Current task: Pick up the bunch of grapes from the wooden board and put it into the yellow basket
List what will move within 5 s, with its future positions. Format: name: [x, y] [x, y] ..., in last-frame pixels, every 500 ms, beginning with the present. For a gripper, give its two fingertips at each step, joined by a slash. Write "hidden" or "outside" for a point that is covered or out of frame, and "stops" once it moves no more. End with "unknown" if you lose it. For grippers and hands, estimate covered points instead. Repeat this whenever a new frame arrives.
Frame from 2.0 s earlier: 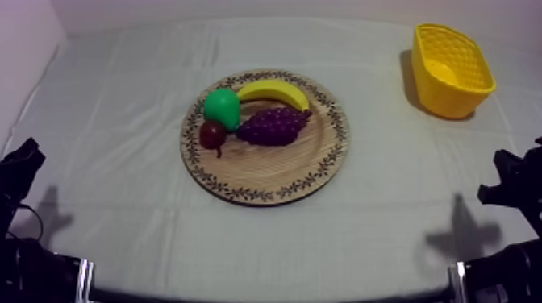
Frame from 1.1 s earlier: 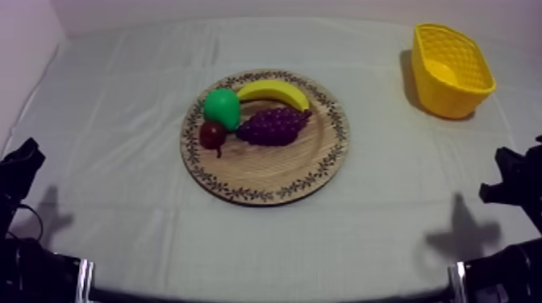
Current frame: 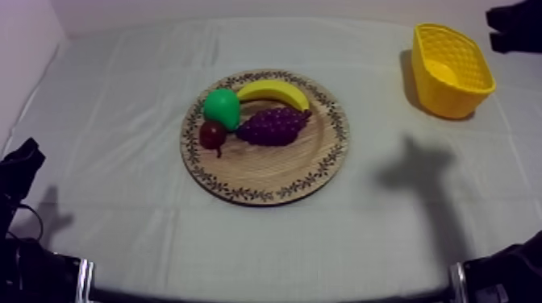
robot's right gripper: [493, 18]/[494, 18] outside outside outside outside [309, 5]/[309, 5] [301, 40]/[309, 5] [293, 62]/outside [289, 110]/[298, 49] [276, 149]/[283, 95] [266, 155]/[274, 106]

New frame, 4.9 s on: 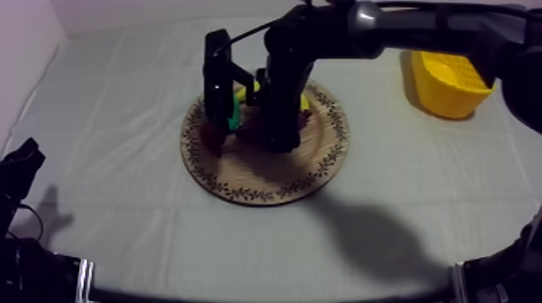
purple bunch of grapes: [273, 126] [273, 126] [272, 127] [273, 128] [280, 126] [297, 101] [366, 51] [429, 29] [478, 18] [486, 22] [473, 28]
robot's right gripper: [266, 152]/[274, 102] [266, 158]/[275, 111] [264, 156]/[273, 114] [265, 153]/[271, 119] [271, 150]/[277, 117] [277, 126]/[287, 92] [345, 68]/[361, 39] [423, 21]/[448, 3] [452, 2]/outside [462, 5]/[491, 6] [450, 11]/[478, 14]

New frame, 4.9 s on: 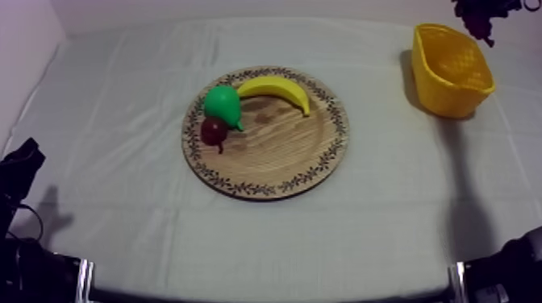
purple bunch of grapes: [478, 24] [455, 47] [448, 60] [442, 69] stops
robot's right gripper: [454, 6]/[482, 9] [431, 36]/[458, 37] [431, 44]/[458, 46] [427, 47]/[467, 48] [438, 46]/[479, 48] [474, 45]/[495, 47] [494, 58]/[499, 58] [494, 99]/[497, 99] [493, 124]/[496, 123] [496, 136]/[496, 136] [497, 142]/[498, 142]

